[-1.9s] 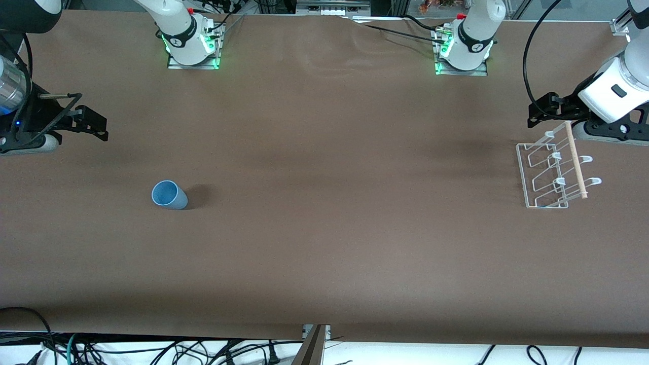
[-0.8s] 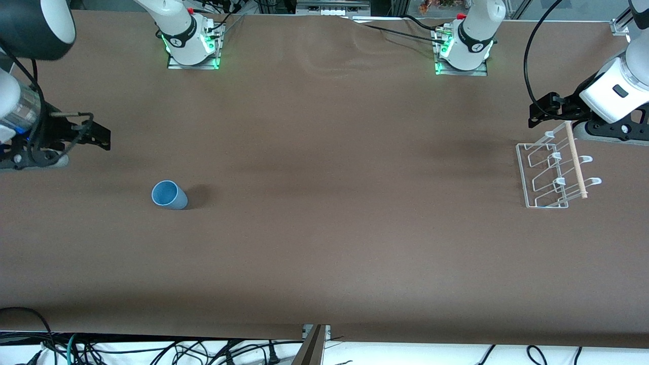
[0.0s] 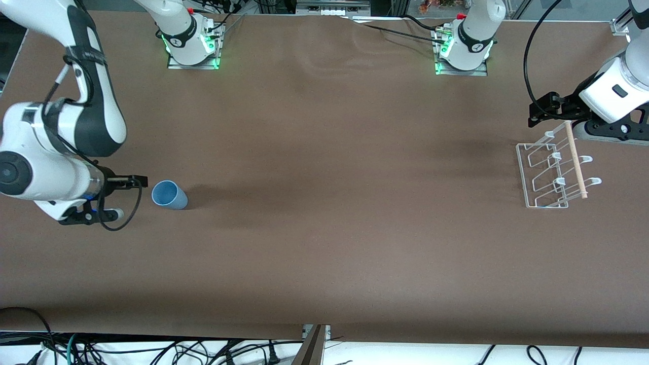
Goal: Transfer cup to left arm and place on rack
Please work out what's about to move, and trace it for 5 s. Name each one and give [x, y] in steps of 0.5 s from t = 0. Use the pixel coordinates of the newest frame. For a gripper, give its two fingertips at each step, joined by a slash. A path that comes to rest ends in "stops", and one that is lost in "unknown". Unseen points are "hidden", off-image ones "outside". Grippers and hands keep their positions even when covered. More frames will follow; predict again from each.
blue plastic cup: [169, 195] [169, 195] [169, 195] [172, 192] [177, 196] [206, 199] [254, 196] [317, 190] [363, 179] [382, 172] [389, 167]
robot's left gripper: [530, 123]/[570, 128] [530, 123]/[570, 128] [530, 123]/[570, 128] [530, 123]/[570, 127] [531, 123]/[571, 127] [529, 122]/[568, 127] [513, 124]/[549, 136] [484, 128]/[509, 151] [461, 140]/[475, 174] [435, 154]/[439, 190] [420, 155]/[420, 191]
robot's right gripper: [109, 186]/[142, 184] [125, 191]/[155, 189] [138, 188]/[167, 186] [149, 187]/[165, 186] [161, 191]/[163, 191] [185, 202]/[186, 202] [237, 197]/[238, 197] [303, 185]/[304, 185] [352, 176]/[354, 176] [371, 164]/[372, 165] [378, 159]/[379, 160]

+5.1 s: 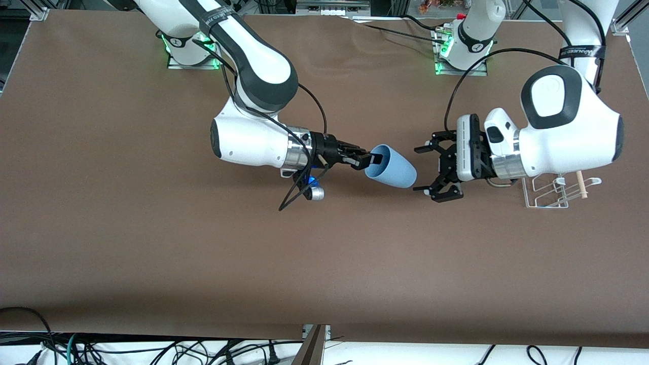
blue plastic cup: [390, 166] [394, 162] [397, 161] [408, 159] [445, 160] [503, 165] [568, 155] [585, 159] [579, 164] [573, 169] [568, 173]
robot's left gripper: [415, 152]/[414, 188] [398, 149]/[397, 183] [397, 153]/[396, 181] [403, 151]/[401, 178] [445, 149]/[443, 176] [509, 152]/[513, 177] [557, 146]/[571, 169] [578, 149]/[595, 171] [579, 152]/[593, 174] [573, 158]/[586, 180] [565, 162]/[577, 186]
robot's right gripper: [379, 158]/[381, 159] [383, 154]/[384, 155] [384, 153]/[386, 154] [367, 155]/[383, 166] [321, 173]/[339, 187] [260, 186]/[287, 192] [181, 194]/[212, 196] [114, 185]/[150, 188] [91, 165]/[130, 168] [84, 156]/[124, 159] [65, 137]/[107, 142]

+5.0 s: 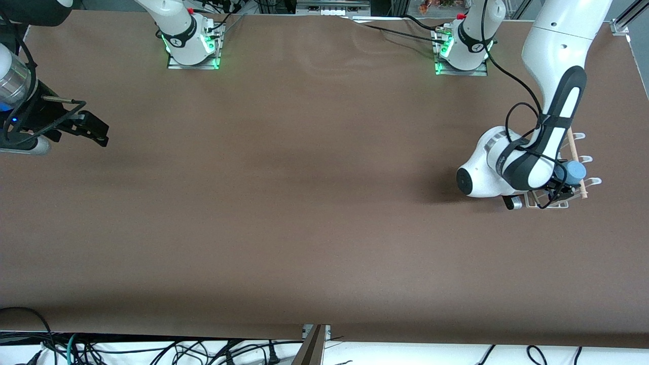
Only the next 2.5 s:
blue plastic cup: [568, 173] hidden hidden hidden hidden [545, 184]
robot's left gripper: [565, 163]/[577, 185] [566, 162]/[582, 189] [555, 160]/[583, 182] [512, 166]/[547, 175] [521, 173]/[559, 180] [525, 143]/[565, 150]

